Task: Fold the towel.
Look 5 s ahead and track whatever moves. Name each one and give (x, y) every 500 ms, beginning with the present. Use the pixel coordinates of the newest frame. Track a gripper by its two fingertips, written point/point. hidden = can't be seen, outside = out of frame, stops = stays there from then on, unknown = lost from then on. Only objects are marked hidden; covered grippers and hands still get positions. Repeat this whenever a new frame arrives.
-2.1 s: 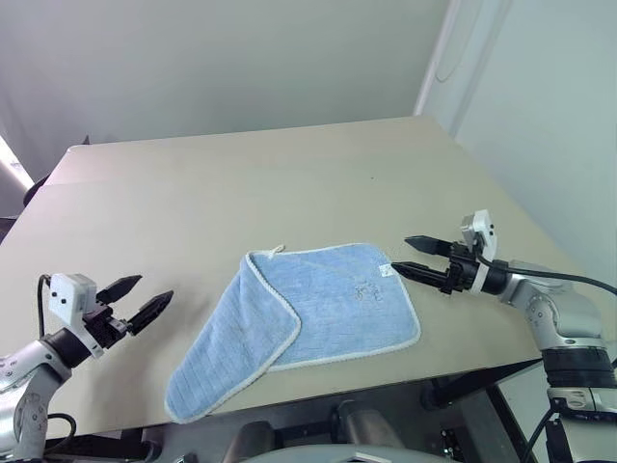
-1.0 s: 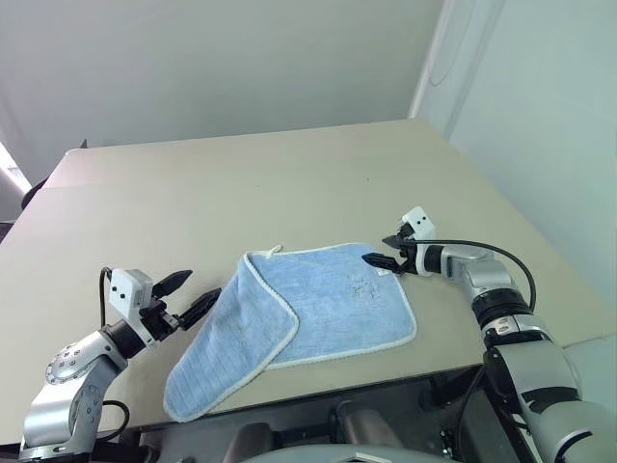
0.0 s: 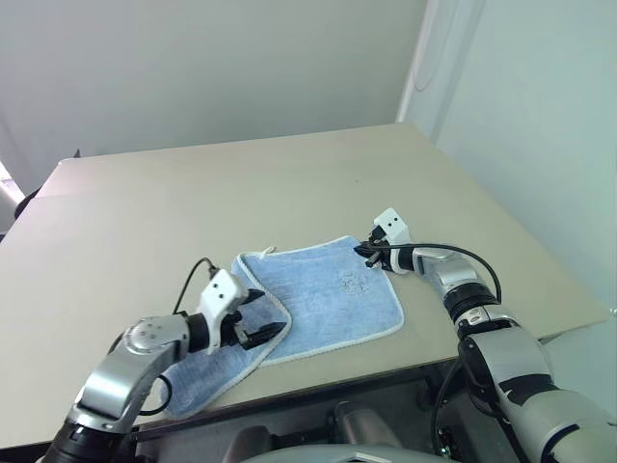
light blue towel: (282, 314) (285, 312) (286, 309) (282, 276) (281, 207) (287, 191) (287, 233) (288, 276) (286, 279) stops
left gripper: (264, 292)/(286, 323) (254, 287)/(269, 308) (232, 274)/(238, 282) (188, 228)/(191, 231) (166, 168)/(170, 171) (172, 169)/(176, 172) (171, 219)/(175, 222) (170, 270)/(174, 273) (163, 263)/(183, 272) (150, 237)/(180, 250) (176, 243)/(203, 260)
right gripper: (359, 244)/(354, 249) (360, 244)/(355, 249) (361, 244)/(356, 248) (372, 217)/(368, 220) (392, 160)/(388, 162) (405, 152)/(400, 154) (407, 200)/(402, 203) (410, 248)/(405, 251) (394, 239)/(383, 247) (405, 246)/(396, 250) (416, 275)/(408, 267)

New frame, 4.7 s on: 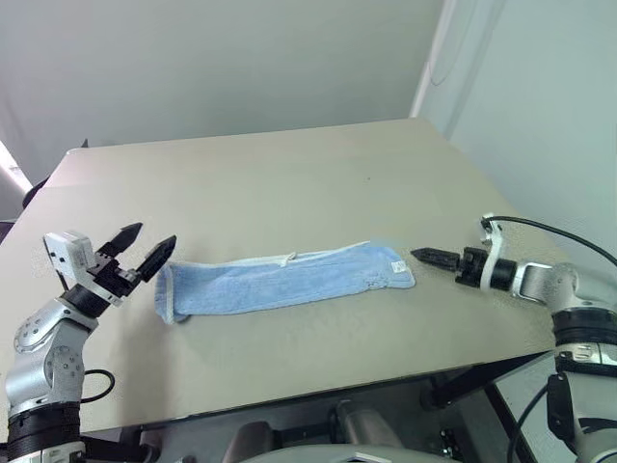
light blue towel: (284, 281) (281, 280) (278, 280) (280, 280) (300, 285) (321, 289) (311, 290) (304, 292) stops
left gripper: (143, 223)/(175, 235) (198, 256)/(222, 277) (202, 258)/(227, 280) (205, 260)/(230, 282) (203, 258)/(229, 279) (202, 256)/(228, 277) (199, 259)/(224, 280) (196, 261)/(222, 282) (193, 276)/(219, 296) (216, 302)/(238, 312) (230, 305)/(240, 299)
right gripper: (415, 254)/(411, 252) (416, 289)/(407, 278) (396, 281)/(389, 273) (385, 271)/(382, 268) (403, 270)/(401, 270) (422, 269)/(419, 272) (382, 258)/(379, 268) (345, 240)/(342, 258) (321, 261)/(318, 280) (322, 260)/(314, 277) (325, 254)/(315, 271)

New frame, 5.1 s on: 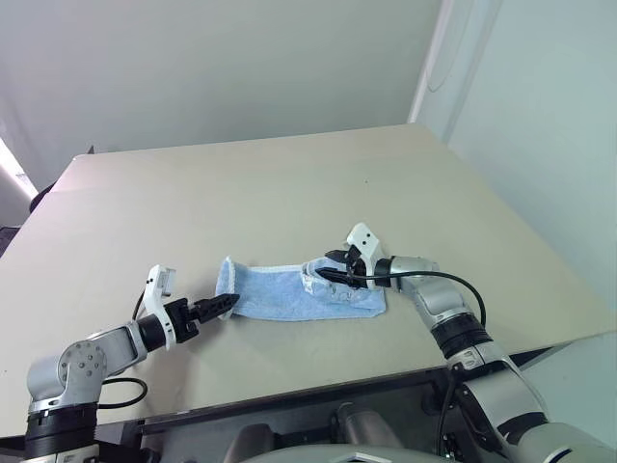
light blue towel: (302, 290) (299, 288) (283, 285) (288, 276) (312, 281) (332, 286) (334, 287) (335, 288) (342, 290) (340, 289) (335, 288)
left gripper: (232, 304)/(239, 295) (221, 294)/(224, 289) (203, 278)/(205, 274) (216, 255)/(218, 251) (287, 264)/(289, 260) (350, 277)/(352, 274) (356, 287)/(362, 283) (342, 254)/(352, 283) (356, 279)/(359, 309) (347, 273)/(352, 304) (300, 266)/(307, 297)
right gripper: (325, 254)/(315, 270) (327, 251)/(317, 267) (319, 228)/(308, 243) (364, 229)/(356, 244) (402, 239)/(389, 251) (432, 248)/(416, 257) (426, 248)/(411, 257) (415, 235)/(399, 245) (408, 240)/(394, 249) (394, 272)/(379, 280) (367, 300)/(361, 293)

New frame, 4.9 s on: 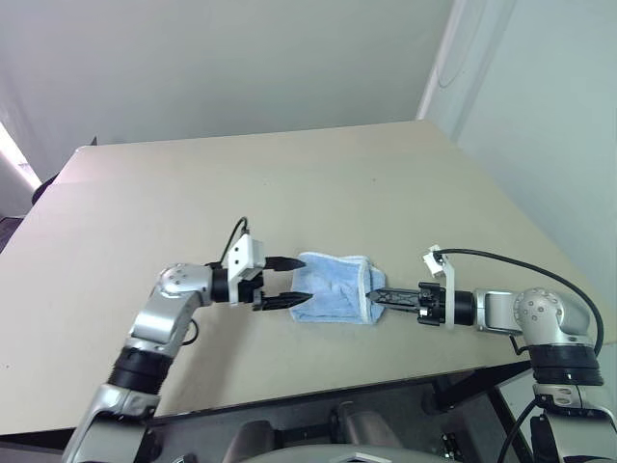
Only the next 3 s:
light blue towel: (337, 288) (328, 287) (328, 288) (315, 221) (305, 211) (304, 225) (307, 228)
left gripper: (306, 264)/(312, 295) (278, 272)/(285, 302) (279, 273)/(287, 302) (250, 242)/(262, 264) (219, 244)/(234, 261) (201, 258)/(219, 274) (202, 261)/(218, 278)
right gripper: (371, 301)/(365, 294) (352, 297)/(342, 288) (345, 297)/(339, 294) (331, 226)/(326, 222) (314, 219)/(310, 214) (308, 241)/(299, 230) (312, 247)/(302, 231)

